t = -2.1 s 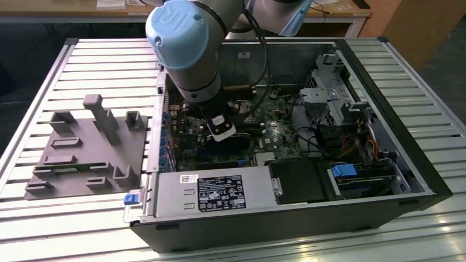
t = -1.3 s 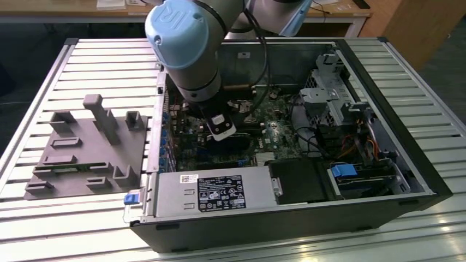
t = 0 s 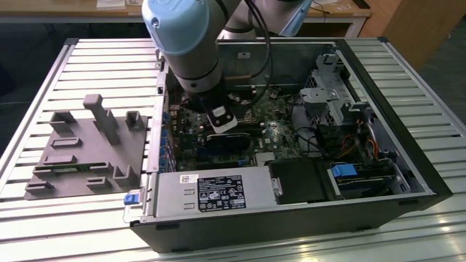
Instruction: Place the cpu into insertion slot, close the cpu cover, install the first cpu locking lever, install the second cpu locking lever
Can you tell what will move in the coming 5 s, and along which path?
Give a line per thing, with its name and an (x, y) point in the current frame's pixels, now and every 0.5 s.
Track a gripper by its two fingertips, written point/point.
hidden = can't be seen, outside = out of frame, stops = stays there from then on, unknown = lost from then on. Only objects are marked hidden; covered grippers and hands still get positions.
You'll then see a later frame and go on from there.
gripper: (219, 117)/(219, 117) (221, 117)/(221, 117) (223, 118)/(223, 118) (226, 119)/(226, 119) (227, 119)/(227, 119) (228, 118)/(228, 118) (229, 117)/(229, 117) (232, 116)/(232, 116) (234, 115)/(234, 115) stops

